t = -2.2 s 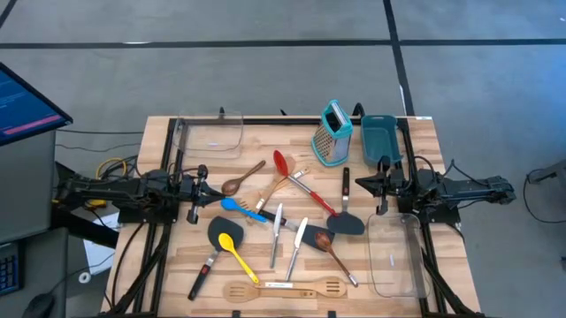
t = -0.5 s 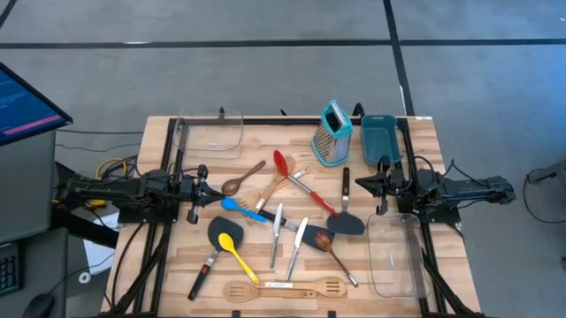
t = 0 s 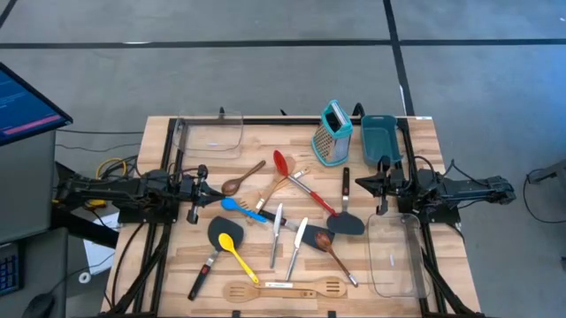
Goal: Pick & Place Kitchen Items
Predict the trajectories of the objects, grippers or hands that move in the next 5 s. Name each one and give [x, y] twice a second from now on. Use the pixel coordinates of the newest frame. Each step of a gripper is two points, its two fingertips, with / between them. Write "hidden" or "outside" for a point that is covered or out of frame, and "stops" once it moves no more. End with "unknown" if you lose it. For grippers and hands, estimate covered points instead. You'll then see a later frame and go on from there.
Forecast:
robot's right gripper: [355, 180]/[355, 180] [355, 180]/[355, 180] [355, 180]/[355, 180] [355, 180]/[355, 180] [355, 180]/[355, 180] [355, 180]/[355, 180] [357, 176]/[357, 176] [342, 177]/[342, 177] [318, 177]/[318, 177] [307, 178]/[307, 178] [312, 184]/[312, 184]

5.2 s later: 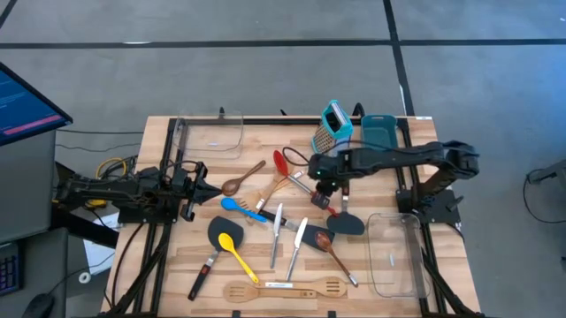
red slotted spoon: [301, 181] [301, 181] [298, 185] [295, 188] [296, 186] [296, 186] [296, 186] [296, 187] [297, 187] [296, 168] [303, 159]
light wooden spoon: [275, 184] [275, 184] [272, 187] [270, 190] [270, 190] [270, 190] [270, 190] [269, 190] [264, 193] stops
robot's right gripper: [317, 190]/[317, 190] [318, 188]/[319, 186] [317, 198]/[323, 190] [316, 194]/[322, 185] [304, 200]/[308, 192] [305, 198]/[309, 189] [311, 206]/[314, 196] [312, 200]/[314, 196] [312, 199]/[313, 196] [312, 180]/[313, 177] [324, 182]/[325, 179]

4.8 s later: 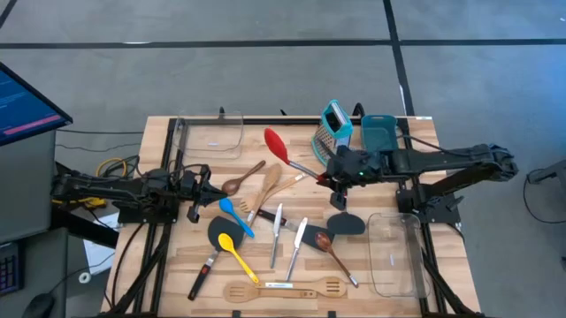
red slotted spoon: [297, 162] [312, 155] [311, 156] [310, 157] [310, 157] [310, 157] [307, 159] [301, 162] stops
robot's left gripper: [228, 195]/[228, 196] [228, 195]/[228, 196] [226, 192]/[226, 193] [233, 188]/[233, 188] [247, 185]/[246, 191] [264, 168]/[265, 178] [288, 168]/[288, 178] [294, 165]/[294, 173] [295, 172]/[294, 179] [296, 165]/[295, 172] [296, 161]/[296, 169]
robot's right gripper: [317, 182]/[317, 179] [326, 181]/[327, 178] [322, 181]/[323, 178] [321, 180]/[322, 177] [321, 180]/[322, 177] [321, 180]/[322, 177] [321, 180]/[321, 176] [308, 183]/[309, 179] stops

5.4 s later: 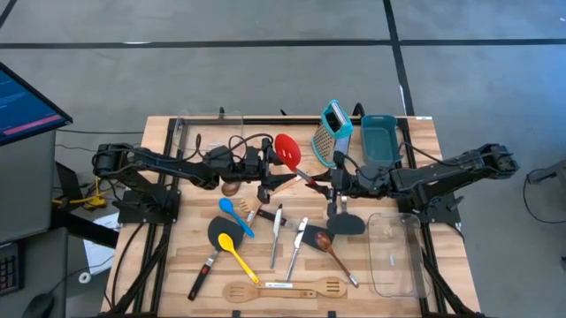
red slotted spoon: [297, 166] [297, 165] [297, 163] [297, 161] [297, 159] [297, 156] [297, 154] [294, 144] [248, 122] [216, 108] [216, 114]
robot's left gripper: [297, 162]/[296, 175] [302, 166]/[302, 180] [306, 162]/[306, 173] [306, 166]/[306, 169] [306, 167]/[306, 168] [306, 168]/[306, 169] [306, 162]/[306, 163] [303, 153]/[303, 153] [251, 128]/[252, 129] [219, 107]/[220, 107] [223, 112]/[224, 113]
robot's right gripper: [305, 183]/[306, 180] [305, 181]/[306, 177] [305, 181]/[306, 178] [305, 181]/[306, 177] [306, 181]/[306, 177] [305, 188]/[308, 172] [312, 192]/[315, 174] [322, 193]/[325, 177] [321, 187]/[325, 171] [320, 182]/[325, 167] [320, 182]/[325, 167]

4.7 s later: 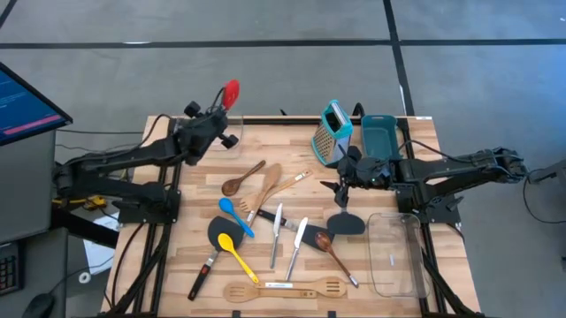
red slotted spoon: [220, 110] [214, 116] [208, 118] [216, 125] [219, 126] stops
robot's left gripper: [223, 108]/[224, 109] [216, 117]/[216, 118] [211, 120]/[211, 121] [221, 127]/[221, 127] [223, 124]/[227, 127] [222, 112]/[228, 117] [226, 117]/[230, 121] [243, 142]/[243, 144] [247, 157]/[247, 157] [248, 176]/[248, 176] [247, 194]/[247, 194]

